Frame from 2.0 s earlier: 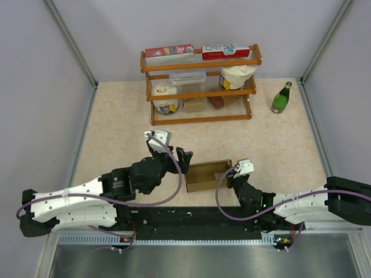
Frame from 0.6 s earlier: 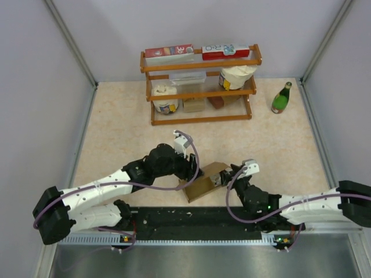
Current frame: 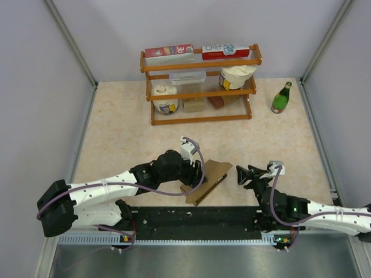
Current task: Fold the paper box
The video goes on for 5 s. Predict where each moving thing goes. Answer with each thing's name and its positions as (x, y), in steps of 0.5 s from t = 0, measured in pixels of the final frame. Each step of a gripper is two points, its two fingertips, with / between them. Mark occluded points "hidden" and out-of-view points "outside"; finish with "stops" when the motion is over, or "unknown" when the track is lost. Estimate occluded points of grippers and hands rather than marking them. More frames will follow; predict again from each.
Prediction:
brown paper box: (206, 182) (208, 183) (209, 186) (210, 188) (210, 188) (210, 188) (210, 188) (209, 186) (206, 179) (205, 173) (205, 173)
robot's left gripper: (199, 174)/(207, 179) (201, 179)/(209, 184) (204, 183)/(211, 187) (206, 185)/(211, 189) (197, 169)/(198, 170) (184, 199)/(184, 199) (186, 200)/(186, 200) (183, 186)/(183, 186) (182, 171)/(182, 171) (178, 158)/(180, 158) (165, 161)/(179, 162)
robot's right gripper: (238, 165)/(248, 165) (238, 165)/(249, 164) (234, 166)/(245, 164) (232, 170)/(242, 167) (238, 162)/(241, 161) (234, 166)/(234, 166) (228, 170)/(228, 170) (227, 173)/(228, 172) (228, 171)/(228, 171) (231, 163)/(234, 163) (230, 159)/(245, 160)

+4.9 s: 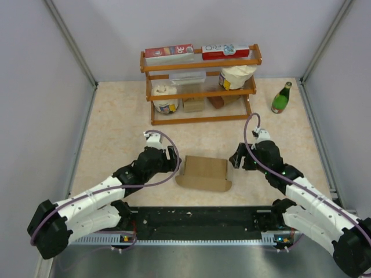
robot's left gripper: (166, 159)/(180, 159) (164, 163)/(179, 164) (165, 162)/(180, 164) (176, 172)/(187, 176) (173, 176)/(186, 180) (174, 177)/(188, 182) (176, 178)/(189, 183) (181, 178)/(193, 183) (183, 179)/(194, 183) stops
robot's right gripper: (230, 158)/(244, 158) (231, 152)/(249, 154) (230, 150)/(248, 153) (225, 167)/(242, 167) (222, 178)/(236, 178) (216, 180)/(230, 181) (216, 183)/(229, 183) (213, 183)/(226, 184) (213, 184)/(226, 185) (218, 184)/(226, 185) (219, 184)/(225, 185)

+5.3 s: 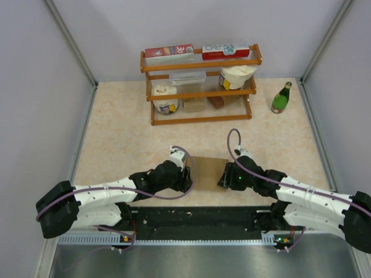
brown paper box: (207, 174) (206, 174) (206, 174) (206, 174) (206, 174) (205, 176) (205, 181) (205, 184) stops
robot's left gripper: (184, 180)/(193, 183) (181, 178)/(190, 182) (179, 164)/(188, 168) (201, 139)/(201, 139) (206, 141)/(206, 141) (201, 158)/(201, 158) (198, 167)/(198, 167) (201, 170)/(201, 170) (185, 162)/(186, 162) (192, 170)/(192, 170) (197, 176)/(197, 176)
robot's right gripper: (219, 183)/(227, 184) (221, 183)/(230, 184) (224, 180)/(235, 180) (225, 184)/(226, 184) (220, 187)/(220, 187) (221, 188)/(221, 188) (223, 187)/(224, 187) (223, 184)/(224, 184) (226, 182)/(226, 182) (226, 181)/(226, 181) (223, 180)/(223, 180)

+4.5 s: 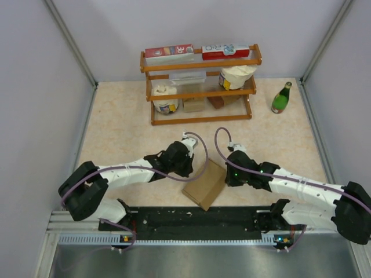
brown paper box: (205, 184) (206, 186) (206, 184) (206, 179) (206, 177) (207, 177) (209, 178) stops
robot's left gripper: (192, 170)/(192, 170) (197, 176)/(197, 176) (197, 176)/(197, 176) (193, 168)/(193, 168) (187, 178)/(187, 178) (193, 186)/(193, 186) (196, 188)/(196, 188) (198, 188)/(198, 188) (192, 190)/(192, 190) (185, 170)/(185, 170) (193, 165)/(193, 165)
robot's right gripper: (226, 181)/(226, 181) (223, 180)/(223, 180) (220, 177)/(220, 177) (222, 168)/(222, 168) (226, 185)/(226, 185) (224, 194)/(224, 194) (220, 196)/(220, 196) (219, 196)/(219, 196) (226, 192)/(226, 192) (235, 174)/(235, 174) (222, 166)/(222, 166)

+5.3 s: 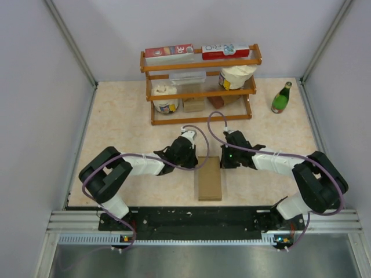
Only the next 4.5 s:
brown paper box: (210, 178) (209, 179) (209, 179) (210, 179) (214, 181) (212, 180) (211, 180) (204, 175) (207, 167) (207, 167)
robot's left gripper: (198, 162)/(198, 162) (194, 164)/(194, 164) (190, 184)/(190, 184) (198, 191)/(198, 191) (201, 190)/(201, 190) (182, 184)/(194, 185) (163, 181)/(179, 180) (159, 180)/(176, 180) (156, 179)/(175, 178) (156, 177)/(176, 177)
robot's right gripper: (219, 166)/(220, 166) (223, 167)/(223, 167) (230, 189)/(230, 189) (223, 196)/(223, 196) (222, 198)/(223, 198) (225, 195)/(225, 195) (224, 201)/(224, 201) (204, 187)/(204, 187) (203, 178)/(206, 177) (218, 182)/(233, 178)

